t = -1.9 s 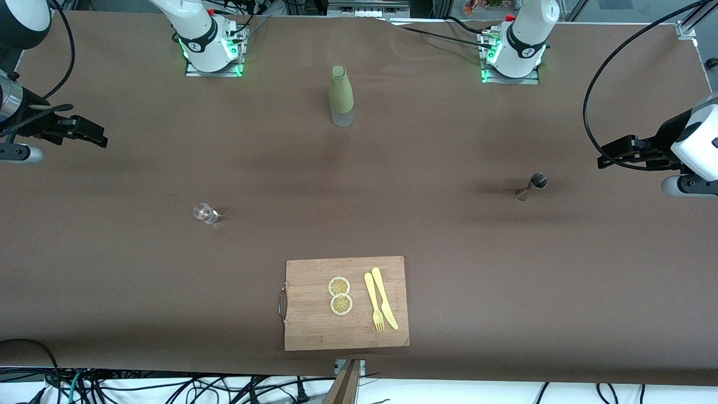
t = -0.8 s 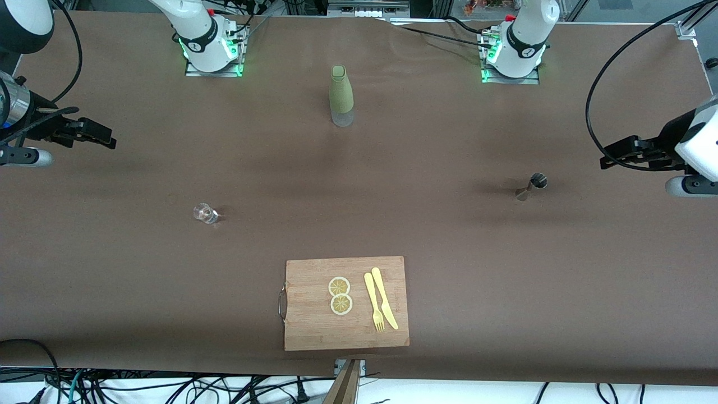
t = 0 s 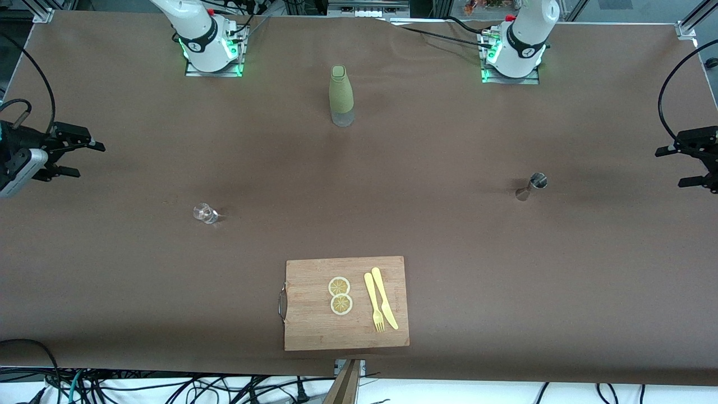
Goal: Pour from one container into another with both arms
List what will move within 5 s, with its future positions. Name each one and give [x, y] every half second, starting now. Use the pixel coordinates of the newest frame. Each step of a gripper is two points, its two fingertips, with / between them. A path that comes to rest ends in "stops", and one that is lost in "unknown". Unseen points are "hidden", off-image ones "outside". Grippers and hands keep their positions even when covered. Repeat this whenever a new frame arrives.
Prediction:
small clear glass cup: [205, 213] [205, 213] [205, 213] [205, 213] [205, 213] [205, 212] [204, 211] [206, 210] [220, 211] [254, 218] [288, 224]
robot's left gripper: [657, 154]/[680, 181] [636, 164]/[642, 197] [600, 177]/[604, 208] [564, 179]/[568, 208] [545, 180]/[547, 208] [532, 182]/[533, 210] [531, 180]/[533, 208] [531, 177]/[533, 205] [526, 177]/[527, 204] [523, 183]/[524, 199] [527, 188]/[527, 194]
robot's right gripper: [78, 172]/[102, 149] [116, 199]/[126, 168] [160, 221]/[165, 191] [184, 226]/[190, 198] [207, 228]/[212, 200] [213, 227]/[217, 199] [220, 221]/[222, 207] [223, 213]/[223, 209] [235, 214]/[235, 210] [277, 221]/[277, 217] [316, 229]/[316, 224]

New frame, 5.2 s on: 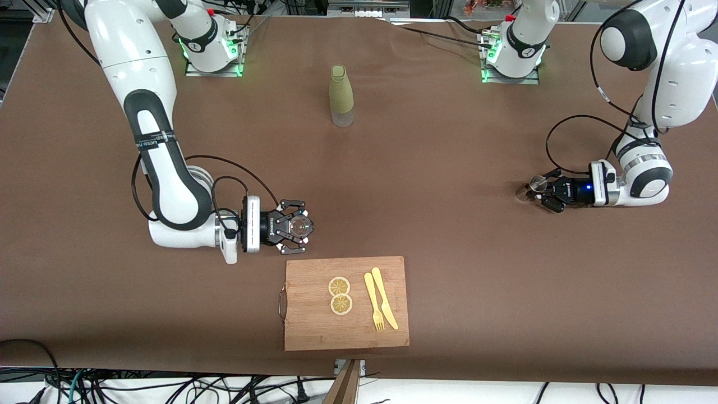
small clear glass cup: [301, 227] [320, 222] [339, 218] [353, 211] [365, 205] [368, 203] [372, 203] [375, 203] stops
metal jigger: [532, 189] [506, 199] [480, 210] [426, 217] [398, 217] [388, 214] stops
robot's left gripper: [526, 188]/[527, 194] [519, 195]/[519, 201] [475, 211]/[476, 218] [421, 217]/[422, 224] [395, 217]/[396, 224] [387, 214]/[388, 221] stops
robot's right gripper: [319, 230]/[319, 225] [331, 227]/[331, 223] [356, 223]/[356, 218] [367, 217]/[367, 213] [377, 212]/[377, 208] [378, 208]/[379, 204] stops

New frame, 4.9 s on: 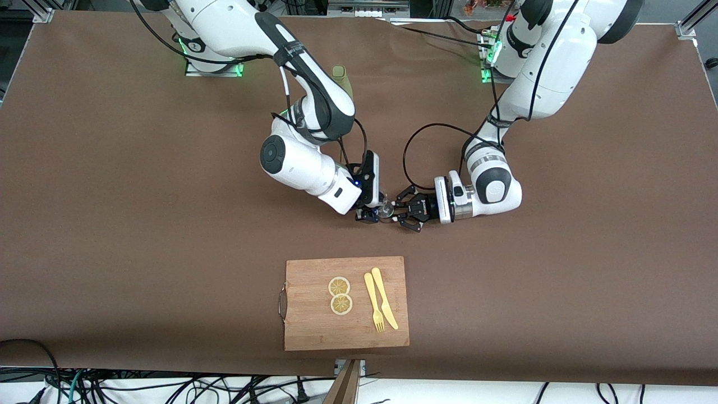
small clear glass cup: [378, 204] [378, 204] [379, 204] [364, 204] [306, 208] [243, 212] [207, 212] [195, 205] stops
metal jigger: [385, 213] [385, 213] [385, 213] [392, 216] [436, 213] [488, 206] [522, 193] [527, 187] stops
robot's left gripper: [382, 211]/[383, 218] [382, 211]/[383, 218] [382, 211]/[383, 218] [388, 215]/[389, 222] [417, 217]/[419, 224] [486, 206]/[487, 213] [519, 191]/[520, 198] [522, 187]/[523, 193] [524, 186]/[525, 199] [561, 186]/[561, 215] [603, 189]/[605, 216]
robot's right gripper: [381, 207]/[381, 203] [381, 207]/[382, 203] [387, 208]/[388, 204] [381, 209]/[381, 204] [324, 215]/[324, 211] [262, 213]/[261, 208] [227, 212]/[226, 208] [214, 205]/[213, 201] [211, 207]/[209, 193] [180, 207]/[175, 180] [131, 200]/[128, 170]

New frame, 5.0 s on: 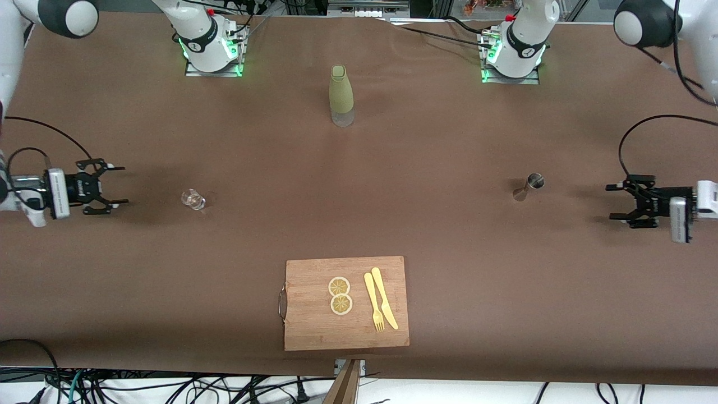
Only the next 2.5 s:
robot's left gripper: [606, 189]/[609, 215] [596, 196]/[610, 210] [575, 185]/[609, 192] [613, 166]/[657, 172] [608, 168]/[651, 165] [602, 169]/[645, 165]
robot's right gripper: [128, 199]/[125, 169] [95, 188]/[98, 157] [74, 167]/[95, 141] [68, 155]/[100, 140] [65, 142]/[106, 143] [45, 142]/[88, 146]

